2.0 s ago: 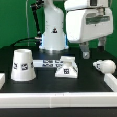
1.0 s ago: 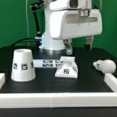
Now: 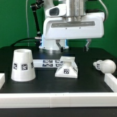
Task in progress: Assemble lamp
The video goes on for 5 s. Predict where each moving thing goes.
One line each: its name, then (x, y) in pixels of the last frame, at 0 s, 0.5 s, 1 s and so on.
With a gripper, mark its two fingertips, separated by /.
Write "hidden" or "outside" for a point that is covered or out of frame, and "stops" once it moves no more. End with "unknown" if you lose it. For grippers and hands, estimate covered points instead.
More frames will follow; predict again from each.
white square lamp base: (67, 68) (67, 68) (67, 68) (67, 68) (67, 68) (67, 68) (67, 68) (67, 68) (70, 69) (79, 74) (88, 79)
gripper: (63, 52)/(84, 51) (64, 52)/(83, 52) (61, 54)/(79, 55) (61, 56)/(80, 56) (58, 57)/(77, 57) (58, 58)/(76, 58) (59, 62)/(77, 62) (61, 62)/(75, 61) (61, 62)/(75, 62) (70, 69)/(86, 68) (85, 76)/(102, 74)

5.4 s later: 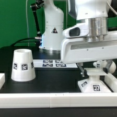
white square lamp base: (95, 84) (98, 85) (101, 86) (103, 87) stops
gripper: (86, 76)/(103, 74) (95, 80)/(113, 78) (94, 81)/(115, 78) (90, 71)/(112, 68) (94, 62)/(113, 60) (95, 62)/(114, 59) (104, 63)/outside (105, 63)/outside (105, 64)/outside (101, 63)/(116, 60) (100, 64)/(115, 61)

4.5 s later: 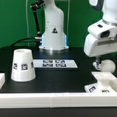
white lamp bulb: (105, 66) (105, 66) (105, 66) (105, 66) (103, 63) (100, 58) (95, 52) (94, 52) (95, 51) (96, 49) (97, 46)
gripper: (101, 63)/(116, 60) (100, 64)/(115, 61) (99, 67)/(115, 64) (99, 71)/(114, 68) (100, 71)/(113, 69) (96, 65)/(110, 62) (88, 54)/(102, 50) (88, 56)/(103, 53) (87, 52)/(103, 50) (88, 54)/(105, 52) (89, 46)/(107, 45)

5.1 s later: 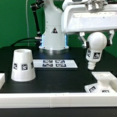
white square lamp base: (103, 87) (103, 87) (103, 87) (103, 87) (103, 87) (102, 86) (101, 85) stops
white lamp bulb: (96, 48) (102, 43) (105, 47) (107, 52) (108, 55) (106, 57) (104, 58) stops
gripper: (88, 47)/(106, 46) (93, 42)/(112, 40) (96, 45)/(115, 43) (99, 50)/outside (102, 54)/outside (98, 57)/(116, 56) (96, 57)/(116, 55) (94, 53)/(116, 51) (94, 50)/(115, 49) (92, 56)/(113, 53) (94, 55)/(115, 51)

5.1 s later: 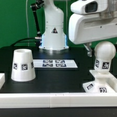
gripper: (94, 56)/(115, 51) (96, 56)/(114, 52) (96, 56)/(115, 53) (95, 54)/(116, 54) (97, 53)/(116, 55) (96, 53)/(112, 55) (94, 53)/outside (93, 55)/outside (95, 57)/(111, 53) (101, 59)/(108, 54) (103, 59)/(105, 54)

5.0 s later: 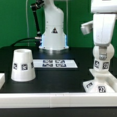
white square lamp base: (100, 84) (100, 84) (101, 85) (101, 85) (102, 86) (102, 86) (103, 87) stops
white lamp bulb: (103, 59) (102, 59) (103, 60) (102, 60) (102, 60) (103, 60) (105, 61) stops
gripper: (103, 59)/(105, 54) (101, 59)/(104, 55) (97, 58)/(111, 56) (93, 58)/(112, 57) (92, 57)/(112, 57) (95, 56)/(113, 59) (99, 57)/(112, 60) (98, 57)/outside (95, 59)/outside (95, 60)/outside (97, 60)/(113, 56)

